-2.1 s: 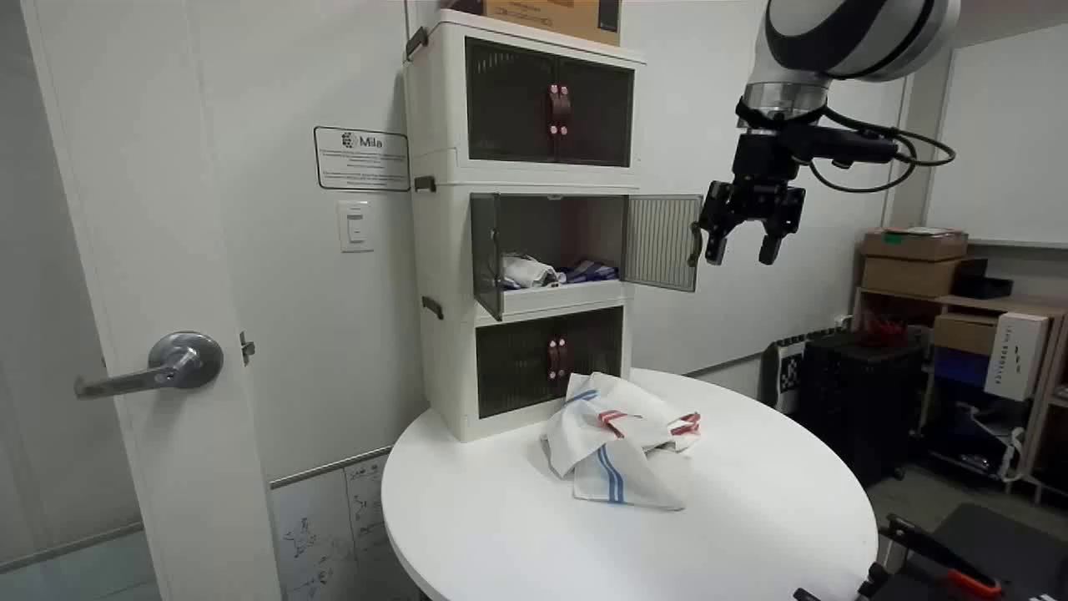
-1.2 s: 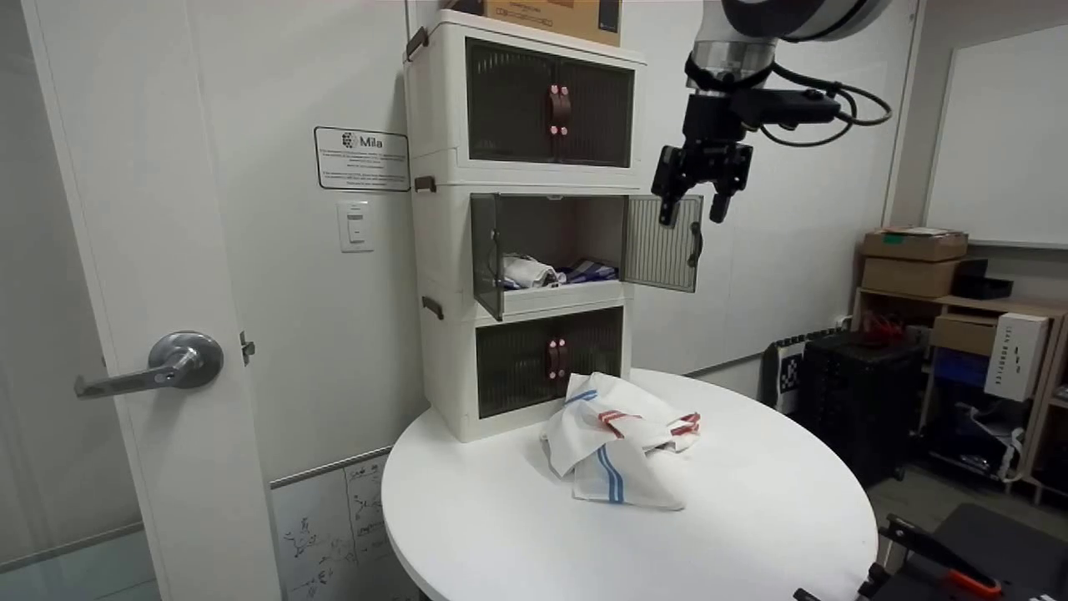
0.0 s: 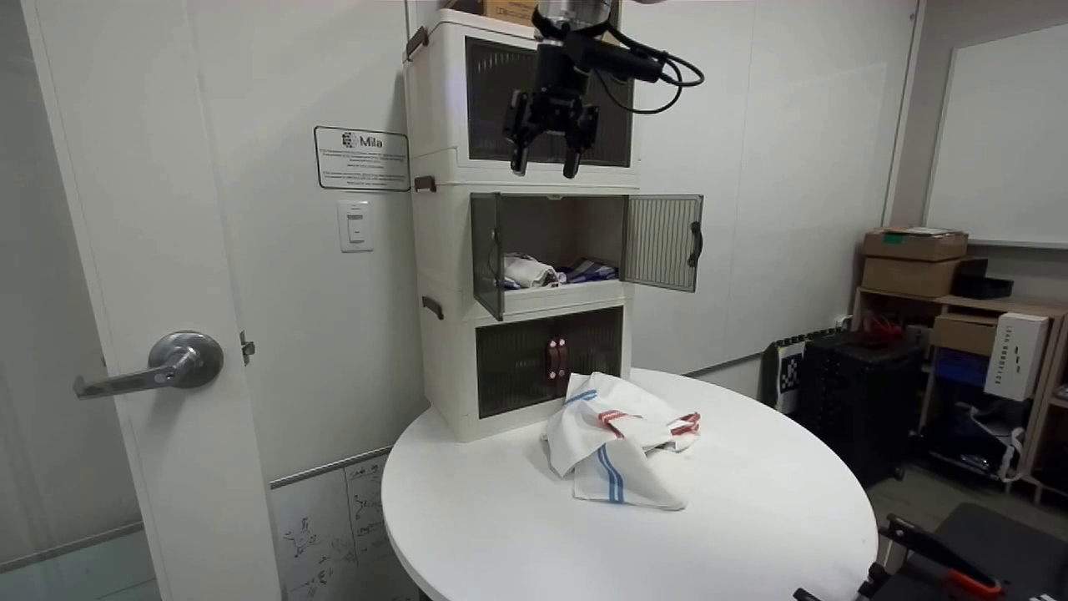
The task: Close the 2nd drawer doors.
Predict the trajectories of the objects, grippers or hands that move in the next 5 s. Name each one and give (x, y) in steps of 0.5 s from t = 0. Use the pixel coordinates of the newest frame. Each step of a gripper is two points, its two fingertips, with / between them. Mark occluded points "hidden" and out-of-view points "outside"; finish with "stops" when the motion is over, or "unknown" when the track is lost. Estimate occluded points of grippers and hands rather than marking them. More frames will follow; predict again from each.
ribbed translucent cabinet door: (486, 254) (486, 254) (486, 254) (498, 252) (512, 249) stops
gripper: (567, 178)/(521, 176) (527, 186)/(477, 187) (515, 189)/(464, 198) (535, 186)/(488, 201) (554, 190)/(511, 209) (583, 177)/(542, 200) (595, 170)/(553, 189) (579, 181)/(535, 189) (574, 212)/(531, 215) (556, 223)/(515, 225) (546, 218)/(507, 219)

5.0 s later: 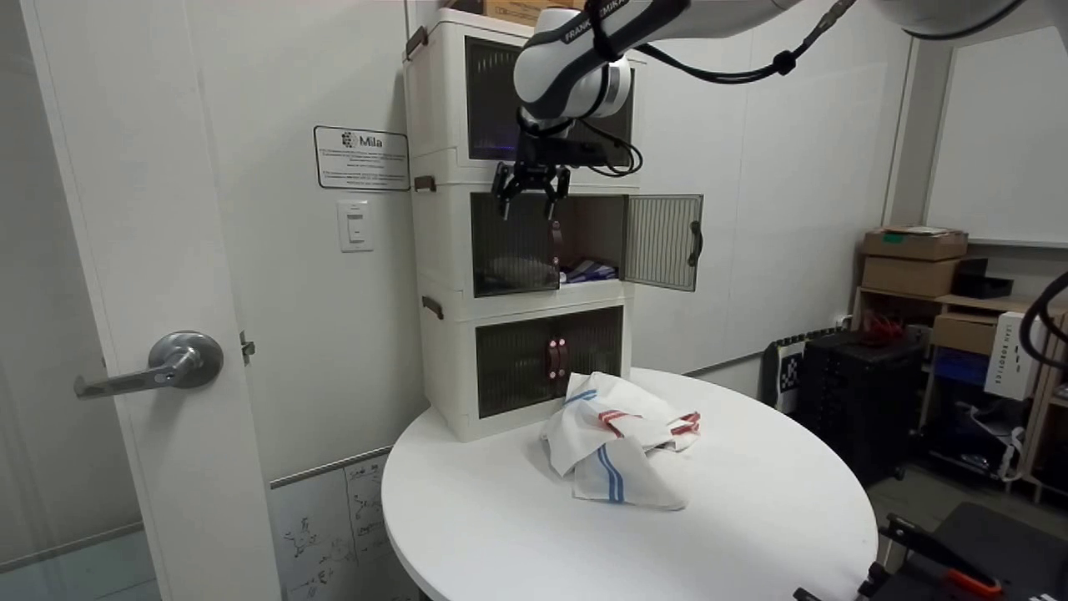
gripper: (546, 218)/(507, 219) (542, 215)/(504, 217) (540, 215)/(502, 218) (547, 230)/(509, 233) (599, 226)/(561, 231) (684, 199)/(643, 203) (741, 180)/(700, 189) (748, 174)/(711, 186) (734, 187)/(701, 198) (707, 202)/(678, 212) (694, 201)/(668, 212)

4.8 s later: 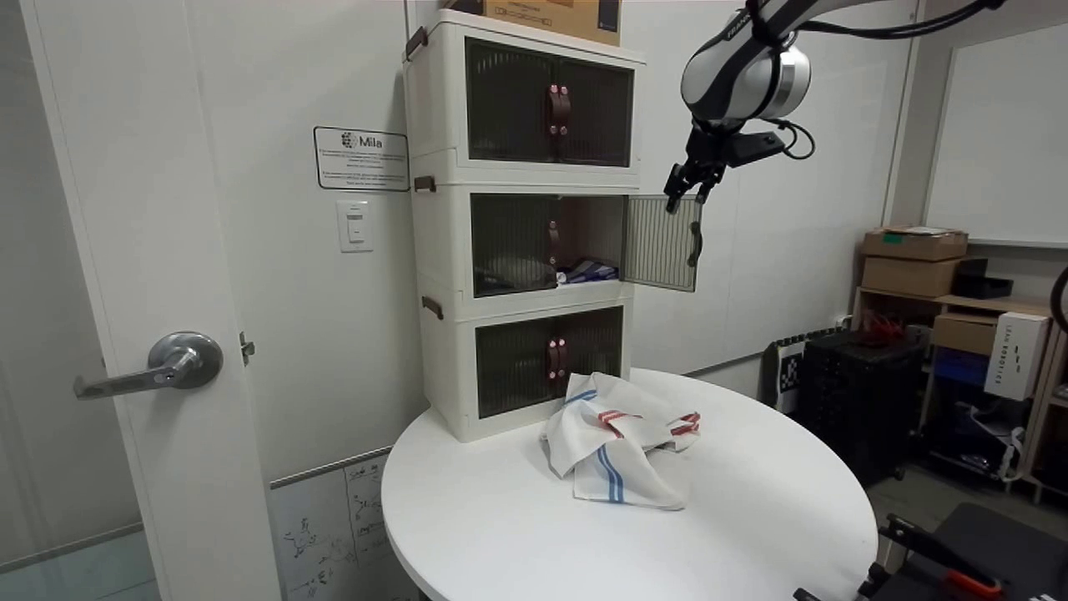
ribbed translucent cabinet door: (662, 242) (659, 242) (648, 244) (634, 244) (629, 244) (629, 244) (629, 244) (629, 244) (628, 244) (620, 244) (609, 243)
gripper: (699, 203)/(671, 213) (684, 201)/(659, 211) (662, 203)/(638, 213) (640, 197)/(617, 207) (613, 188)/(591, 196) (636, 173)/(617, 180) (700, 142)/(685, 148) (695, 169)/(687, 186) (674, 201)/(666, 221) (647, 212)/(641, 232) (612, 208)/(599, 226)

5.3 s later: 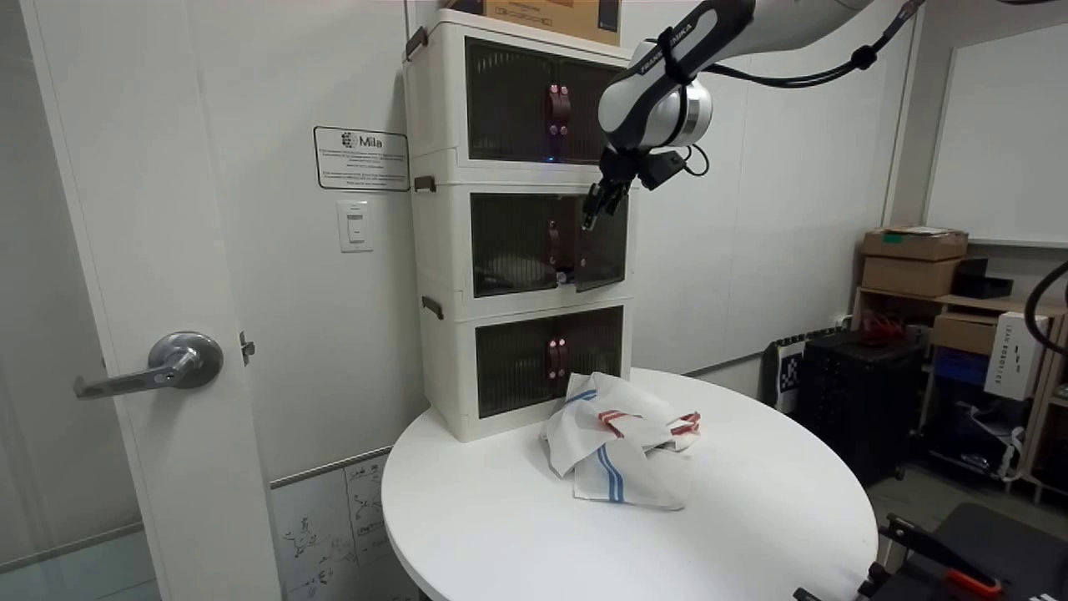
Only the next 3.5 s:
gripper: (609, 215)/(588, 229) (602, 219)/(575, 228) (595, 219)/(566, 225) (596, 217)/(567, 224) (630, 211)/(600, 217) (661, 241)/(625, 244) (688, 262)/(645, 259) (706, 260)/(662, 257)

